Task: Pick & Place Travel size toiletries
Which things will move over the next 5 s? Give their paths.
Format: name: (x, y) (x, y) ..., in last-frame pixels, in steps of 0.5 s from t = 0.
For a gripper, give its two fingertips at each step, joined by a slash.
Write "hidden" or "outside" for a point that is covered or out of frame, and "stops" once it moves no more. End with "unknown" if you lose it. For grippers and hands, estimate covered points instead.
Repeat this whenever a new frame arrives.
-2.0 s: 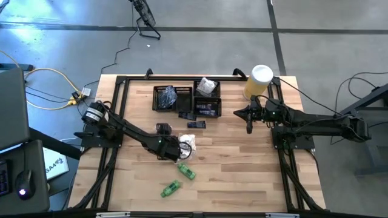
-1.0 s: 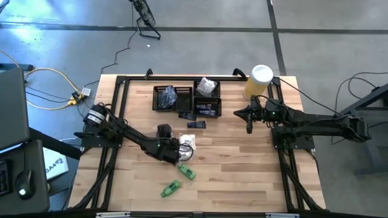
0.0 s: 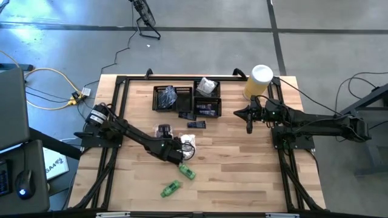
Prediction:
dark item in clear plastic bag: (164, 133) hidden hidden hidden hidden hidden hidden (165, 101) stops
robot's left gripper: (171, 137)/(171, 137) (170, 132)/(170, 132) (170, 121)/(170, 121) (169, 103)/(169, 103) (165, 92)/(165, 92) (163, 89)/(163, 89) (166, 89)/(166, 90) (168, 88)/(169, 92) (178, 98)/(178, 98) (187, 107)/(187, 107) (178, 111)/(178, 111)

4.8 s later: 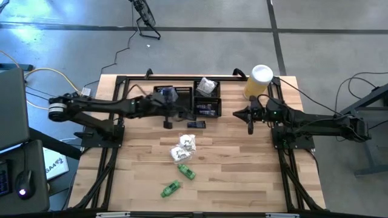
robot's left gripper: (183, 108)/(183, 108) (174, 113)/(174, 113) (166, 114)/(166, 114) (161, 115)/(161, 115) stops
robot's right gripper: (232, 113)/(232, 113) (227, 108)/(227, 108) (209, 111)/(209, 111) (197, 125)/(197, 125) (197, 141)/(197, 141) (195, 146)/(195, 146) (189, 154)/(189, 154) (188, 155)/(188, 155) (181, 163)/(181, 163) (181, 161)/(181, 161) (179, 168)/(179, 168)

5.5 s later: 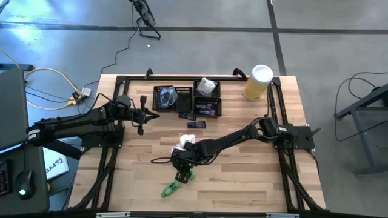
small green bottle: (187, 171) (187, 172) (188, 173) (189, 173) (190, 173) (192, 170) (192, 162) (188, 139) (184, 116) (183, 103) (183, 98)
robot's right gripper: (178, 169)/(179, 166) (176, 167)/(179, 161) (178, 170)/(181, 165) (179, 171)/(181, 167) (179, 170)/(181, 167) (181, 169)/(183, 166) (181, 159)/(182, 155) (177, 135)/(178, 132) (172, 109)/(174, 106) (170, 94)/(172, 92) (174, 91)/(176, 89)

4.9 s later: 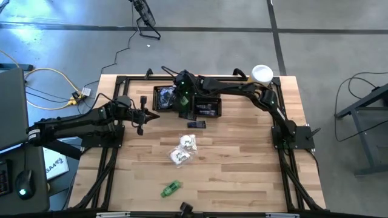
robot's right gripper: (172, 91)/(174, 89) (173, 92)/(177, 88) (171, 96)/(174, 92) (179, 109)/(179, 108) (181, 115)/(181, 115) (182, 124)/(182, 124) (178, 130)/(178, 130) (182, 121)/(182, 121) (186, 116)/(186, 116) (186, 115)/(186, 115) (185, 120)/(185, 120)

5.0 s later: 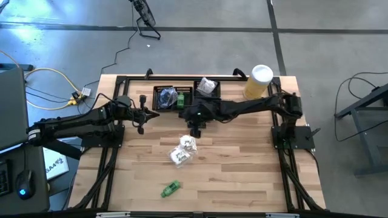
robot's right gripper: (185, 120)/(185, 120) (187, 120)/(187, 120) (187, 118)/(187, 118) (186, 114)/(186, 114) (185, 120)/(186, 113) (185, 128)/(185, 118) (188, 130)/(188, 121) (188, 132)/(188, 124) (188, 129)/(188, 124) (188, 128)/(188, 124) (190, 111)/(190, 106)

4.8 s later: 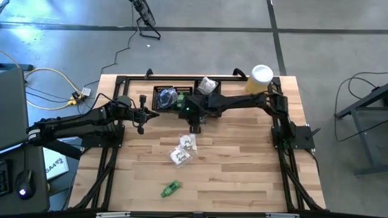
dark blue tube: (198, 121) (207, 127) stops
robot's right gripper: (187, 121)/(188, 116) (194, 105)/(195, 103) (201, 118)/(201, 118) (200, 122)/(199, 120) (199, 133)/(198, 125) (199, 134)/(198, 127) stops

